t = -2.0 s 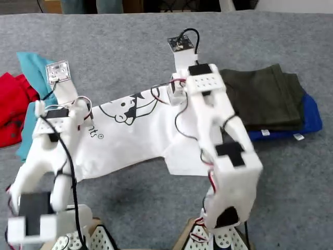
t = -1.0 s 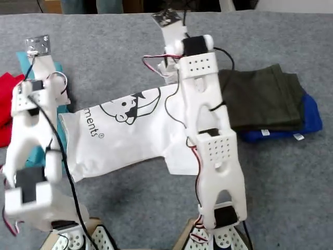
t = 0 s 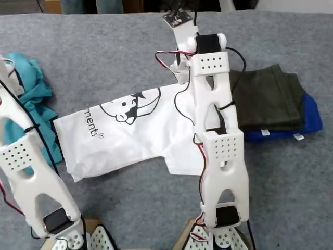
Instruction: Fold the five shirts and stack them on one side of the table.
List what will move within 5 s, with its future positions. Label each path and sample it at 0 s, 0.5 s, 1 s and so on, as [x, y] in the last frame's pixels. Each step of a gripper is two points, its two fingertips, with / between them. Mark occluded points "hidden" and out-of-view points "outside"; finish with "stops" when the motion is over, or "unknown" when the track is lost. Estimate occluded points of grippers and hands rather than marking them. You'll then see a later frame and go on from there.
left gripper: [16, 101]/[19, 99] [15, 120]/[18, 118] [15, 139]/[18, 137] [42, 145]/[45, 144] [69, 159]/[73, 160] [81, 157]/[84, 158] [79, 141]/[82, 141] [74, 135]/[78, 135] stops
right gripper: [187, 84]/[184, 85] [197, 89]/[193, 90] [206, 93]/[202, 95] [203, 95]/[199, 97] [199, 98]/[195, 100] [207, 91]/[204, 93] [214, 118]/[212, 121] [211, 159]/[209, 171] [203, 171]/[201, 185] [200, 167]/[199, 174] [198, 154]/[197, 158]

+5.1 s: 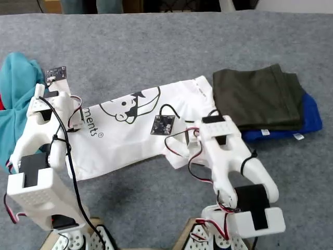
white printed T-shirt: [144, 127] [139, 124] [133, 124] [130, 123] [130, 123] [130, 123] [130, 123] [130, 123] [130, 123] [127, 124] [123, 125]
left gripper: [74, 133]/[78, 132] [74, 133]/[78, 132] [74, 133]/[78, 132] [74, 133]/[78, 132] [74, 133]/[78, 132] [74, 133]/[78, 132] [74, 133]/[78, 132] [66, 132]/[70, 131] [61, 153]/[72, 147] [59, 160]/[69, 154] [59, 158]/[63, 156]
right gripper: [198, 150]/[197, 154] [191, 124]/[191, 128] [178, 110]/[178, 113] [172, 102]/[171, 106] [169, 90]/[168, 95] [193, 87]/[190, 91] [194, 97]/[191, 101] [210, 80]/[207, 82] [217, 117]/[214, 119] [212, 135]/[209, 137] [200, 140]/[197, 142]

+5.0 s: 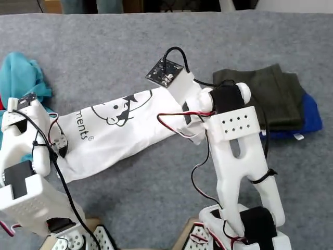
white printed T-shirt: [123, 125] [131, 122] [141, 117] [155, 111] [164, 108] stops
left gripper: [59, 158]/[63, 156] [82, 141]/[86, 140] [114, 126]/[118, 126] [161, 115]/[165, 115] [184, 104]/[188, 105] [171, 95]/[175, 96] [157, 86]/[161, 86] [97, 78]/[100, 77] [84, 114]/[88, 113] [92, 135]/[95, 135] [94, 138]/[97, 138]
right gripper: [200, 140]/[197, 142] [211, 118]/[207, 121] [231, 105]/[227, 108] [265, 105]/[261, 108] [280, 105]/[275, 108] [266, 105]/[261, 108] [252, 106]/[247, 109] [196, 104]/[192, 107] [170, 97]/[166, 99] [172, 103]/[168, 105] [207, 115]/[203, 117]

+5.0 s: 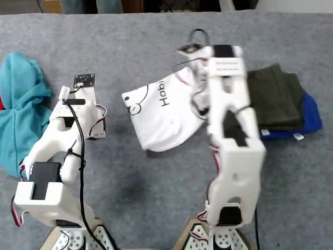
left gripper: [94, 138]/[97, 138] [94, 138]/[97, 138] [94, 138]/[97, 138] [94, 138]/[97, 138] [94, 138]/[97, 138] [94, 138]/[97, 138] [98, 132]/[102, 132] [119, 108]/[122, 108] [128, 110]/[132, 110] [127, 105]/[131, 105] [125, 112]/[129, 113]
right gripper: [207, 115]/[203, 117] [213, 108]/[209, 109] [207, 109]/[203, 111] [202, 110]/[198, 112] [231, 119]/[227, 120] [208, 112]/[204, 114] [219, 123]/[215, 124] [210, 116]/[207, 118] [215, 124]/[212, 126] [217, 111]/[213, 112] [209, 120]/[205, 122]

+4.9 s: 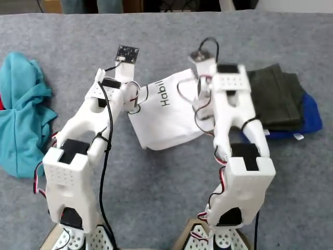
white printed T-shirt: [169, 109] [169, 110] [169, 110] [169, 110] [168, 109] [167, 108] [169, 104] [171, 102] [171, 102] [166, 104] [166, 102]
left gripper: [125, 112]/[129, 113] [125, 112]/[129, 113] [110, 104]/[114, 105] [102, 124]/[105, 124] [99, 129]/[103, 129] [99, 129]/[103, 129] [99, 129]/[103, 129] [99, 129]/[103, 129] [107, 112]/[111, 111] [121, 104]/[125, 103] [126, 109]/[129, 108]
right gripper: [209, 119]/[205, 121] [209, 123]/[205, 124] [214, 108]/[211, 110] [202, 124]/[196, 124] [200, 127]/[183, 125] [198, 123]/[183, 121] [198, 104]/[190, 104] [200, 94]/[196, 94] [200, 93]/[195, 94] [192, 98]/[188, 99] [195, 101]/[191, 102]

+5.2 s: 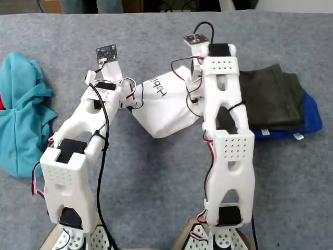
white printed T-shirt: [168, 101] [166, 102] [164, 103] [164, 103] [164, 103] [164, 103] [167, 95] [200, 85] [249, 85] [268, 93] [268, 95]
left gripper: [126, 109]/[130, 108] [126, 109]/[130, 108] [126, 109]/[130, 109] [126, 109]/[130, 109] [126, 109]/[130, 109] [126, 109]/[129, 109] [110, 108]/[122, 94] [103, 107]/[119, 88] [103, 107]/[119, 88] [104, 107]/[120, 89] [108, 101]/[124, 86]
right gripper: [199, 101]/[195, 102] [203, 100]/[192, 100] [207, 98]/[189, 98] [207, 107]/[189, 101] [206, 110]/[187, 105] [200, 106]/[191, 104] [199, 92]/[194, 91] [227, 81]/[223, 80] [281, 87]/[277, 86] [304, 98]/[299, 96] [307, 102]/[301, 98]

